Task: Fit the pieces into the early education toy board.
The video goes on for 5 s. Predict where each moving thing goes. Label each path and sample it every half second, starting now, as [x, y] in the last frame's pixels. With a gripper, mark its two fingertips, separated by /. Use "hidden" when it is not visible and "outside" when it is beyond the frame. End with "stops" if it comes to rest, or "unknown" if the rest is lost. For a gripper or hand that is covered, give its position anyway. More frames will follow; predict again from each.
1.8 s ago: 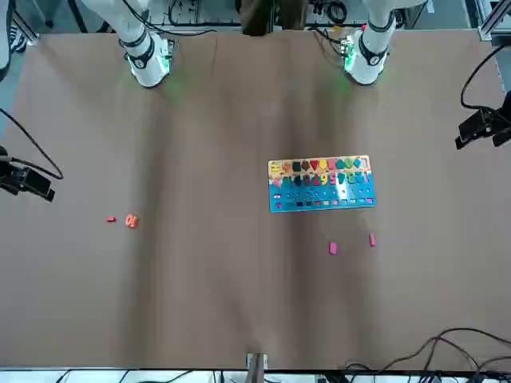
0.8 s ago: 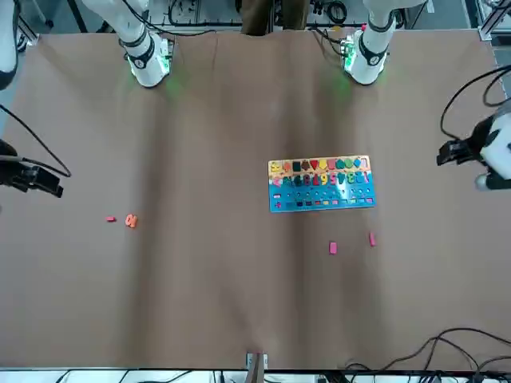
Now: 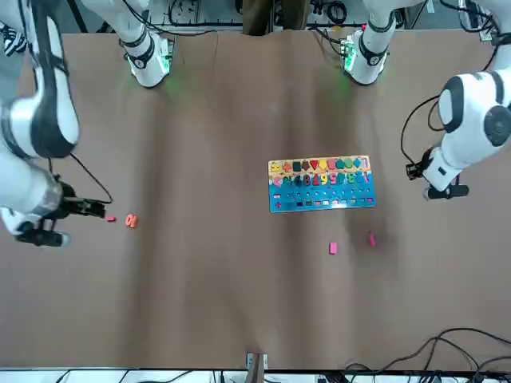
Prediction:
blue number and shape puzzle board: [322, 184] [322, 184] [322, 184] [322, 184] [322, 184] [322, 184] [321, 184] [310, 186] [287, 188] [266, 190] [249, 192]
left gripper: [104, 217]/[105, 207] [122, 225]/[125, 217] [136, 232]/[140, 225] [133, 232]/[137, 224] [137, 233]/[140, 226] [141, 234]/[144, 227] [139, 232]/[142, 225] [136, 231]/[139, 224] stops
right gripper: [407, 171]/[410, 180] [393, 171]/[397, 179] [380, 172]/[383, 179] [369, 174]/[372, 181] [371, 174]/[373, 181] [372, 175]/[374, 181] [369, 174]/[371, 180] [355, 175]/[358, 181] [333, 177]/[335, 183] [311, 179]/[313, 185] [294, 180]/[296, 187]

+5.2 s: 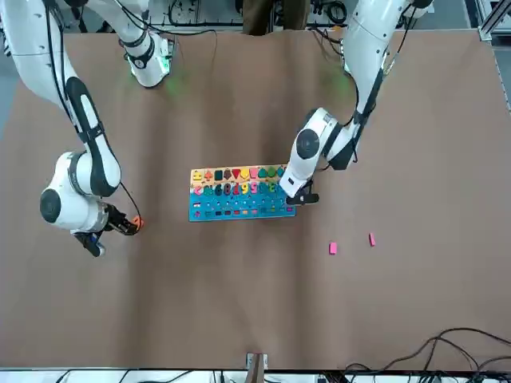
right gripper: [287, 181]/[289, 188] [300, 186]/[302, 193] [343, 196]/[345, 205] [381, 206]/[383, 216] [397, 211]/[400, 222] [414, 216]/[416, 227] [389, 225]/[392, 234] [369, 231]/[372, 239] [367, 231]/[370, 239] stops

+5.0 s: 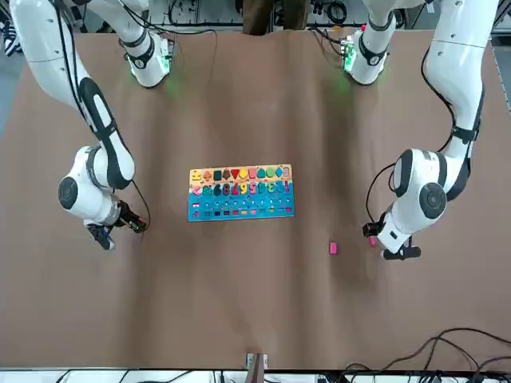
orange number 10 piece: [140, 223] [140, 223] hidden [176, 199] [183, 196] [196, 191] [204, 188] stops
left gripper: [139, 231]/[145, 223] [139, 229]/[145, 221] [150, 214]/[155, 207] [170, 204]/[174, 197] [186, 197]/[190, 189] [198, 192]/[202, 184] [206, 189]/[210, 181] stops

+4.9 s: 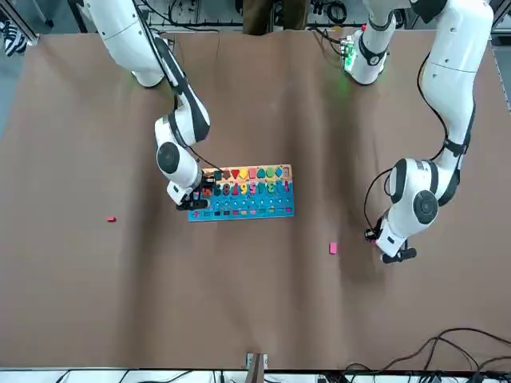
thin pink piece: [373, 239] [378, 242] [373, 232] [351, 218] hidden hidden hidden hidden hidden hidden hidden
left gripper: [208, 191]/[212, 183] [208, 191]/[212, 183] [208, 191]/[212, 183] [208, 191]/[212, 183] [212, 190]/[215, 180] [209, 189]/[212, 179] [191, 199]/[193, 191] [158, 218]/[161, 210] [140, 221]/[143, 214] [122, 224]/[125, 217] [111, 223]/[114, 217]
right gripper: [368, 235]/[374, 239] [372, 237]/[378, 242] [367, 226]/[373, 232] [345, 211]/[351, 218] [307, 187]/[313, 192] [280, 173]/[286, 178] [275, 173]/[280, 178] [275, 178]/[280, 183] [275, 180]/[280, 185] stops

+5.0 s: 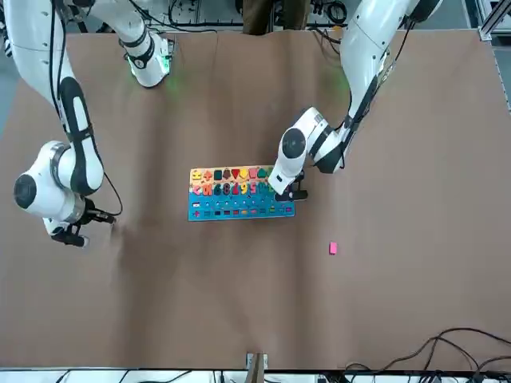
small red minus piece: [111, 219] [111, 219] [111, 219] [111, 219] [111, 219] [111, 219] [111, 220] [113, 221] hidden [187, 204] [199, 201]
left gripper: [111, 223]/[114, 217] [112, 223]/[115, 217] [112, 223]/[115, 216] [111, 222]/[114, 216] [111, 222]/[114, 216] [111, 221]/[114, 216] [111, 221]/[115, 216] [117, 222]/[120, 216] [139, 218]/[142, 212] [174, 209]/[177, 203] [200, 202]/[203, 196]

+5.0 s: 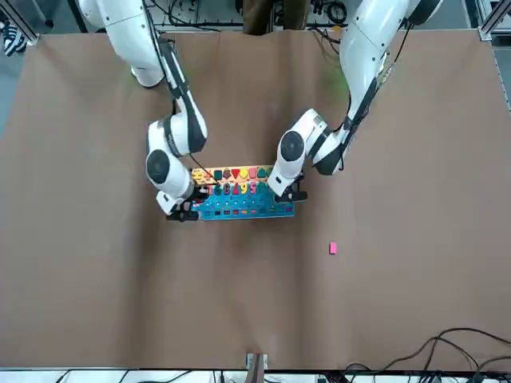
left gripper: [200, 202]/[203, 196] [199, 203]/[202, 197] [199, 203]/[202, 198] [198, 204]/[201, 199] [198, 204]/[201, 199] [197, 204]/[201, 199] [198, 204]/[201, 199] [199, 206]/[202, 199] [196, 211]/[198, 203] [168, 200]/[169, 191] [105, 188]/[107, 174]

